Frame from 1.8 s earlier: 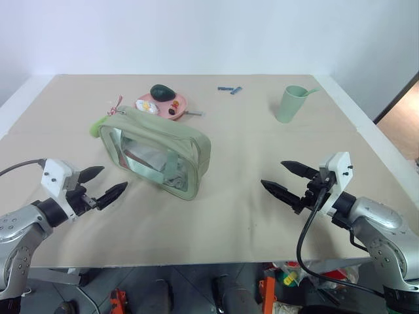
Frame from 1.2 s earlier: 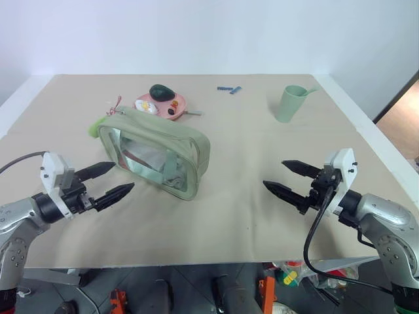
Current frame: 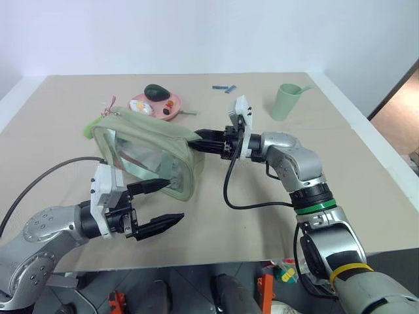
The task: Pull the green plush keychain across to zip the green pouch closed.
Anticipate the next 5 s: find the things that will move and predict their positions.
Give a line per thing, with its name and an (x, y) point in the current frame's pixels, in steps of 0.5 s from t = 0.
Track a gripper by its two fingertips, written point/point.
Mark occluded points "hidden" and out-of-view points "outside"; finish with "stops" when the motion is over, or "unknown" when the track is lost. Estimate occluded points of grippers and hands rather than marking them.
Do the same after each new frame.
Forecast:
green pouch with clear window: (149, 154) (169, 149) (185, 147) (193, 148) (197, 148) (201, 149) (211, 148) stops
green plush keychain: (93, 128) (113, 128) (129, 126) (138, 124) (141, 129) (143, 135) (152, 141) (150, 140) (154, 144) stops
left gripper: (171, 181)/(185, 214) (173, 170)/(189, 200) (178, 168)/(195, 199) (183, 169)/(197, 201) (184, 169)/(198, 200) (185, 168)/(198, 199) (179, 164)/(196, 191) (160, 153)/(180, 171) (154, 155)/(173, 170) (147, 147)/(169, 159) (147, 145)/(164, 154)
right gripper: (193, 132)/(187, 143) (212, 127)/(208, 136) (235, 114)/(227, 130) (249, 118)/(234, 146) (248, 129)/(237, 148) (248, 140)/(241, 149) (256, 143)/(251, 148) (259, 143)/(255, 148) stops

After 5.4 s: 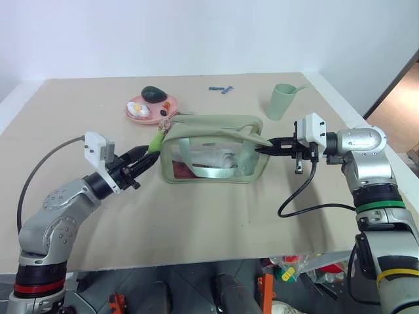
green plush keychain: (155, 143) (164, 127) (180, 106) (193, 115) (194, 119) (192, 119) (192, 117) stops
left gripper: (151, 147)/(160, 152) (162, 130)/(167, 134) (178, 109)/(182, 111) (191, 118)/(198, 129) (167, 128)/(182, 147) (156, 135)/(170, 148) (164, 137)/(173, 143) (172, 138)/(178, 141) (174, 140)/(179, 142) stops
right gripper: (259, 145)/(255, 150) (256, 146)/(252, 152) (253, 148)/(248, 154) (252, 148)/(248, 155) (252, 146)/(247, 153) (251, 145)/(247, 152) (243, 119)/(238, 142) (225, 94)/(221, 135) (209, 102)/(206, 131) (193, 110)/(191, 128) (192, 112)/(188, 120)

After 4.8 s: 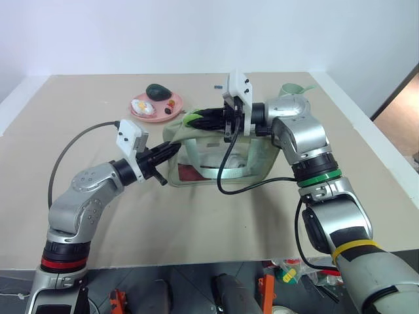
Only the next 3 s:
green plush keychain: (194, 120) (195, 113) (230, 101) (278, 92) hidden hidden hidden
right gripper: (190, 114)/(187, 123) (194, 109)/(189, 117) (228, 96)/(224, 104) (276, 86)/(270, 95) (275, 104)/(270, 112) (274, 122)/(270, 129) (281, 125)/(274, 134)

